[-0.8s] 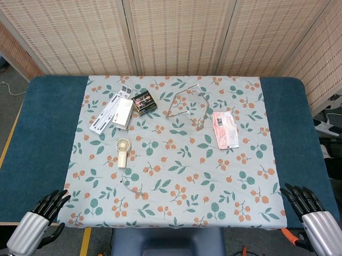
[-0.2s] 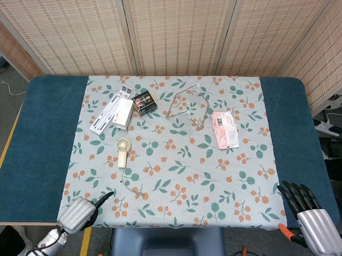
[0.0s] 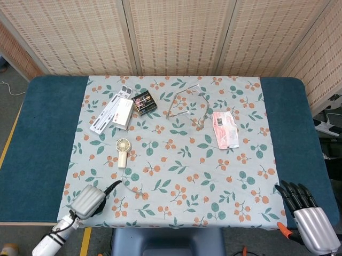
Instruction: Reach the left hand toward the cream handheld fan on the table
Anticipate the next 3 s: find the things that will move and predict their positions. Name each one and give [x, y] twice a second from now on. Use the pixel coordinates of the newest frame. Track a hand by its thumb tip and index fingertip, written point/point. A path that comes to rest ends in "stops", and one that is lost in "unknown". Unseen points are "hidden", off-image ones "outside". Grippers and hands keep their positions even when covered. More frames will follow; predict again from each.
left robot hand: [105, 198]/[121, 181] [109, 177]/[122, 159] [111, 171]/[123, 154] stops
right robot hand: [278, 223]/[275, 186] [278, 218]/[276, 181] [281, 215]/[280, 179] [282, 214]/[282, 179] stops

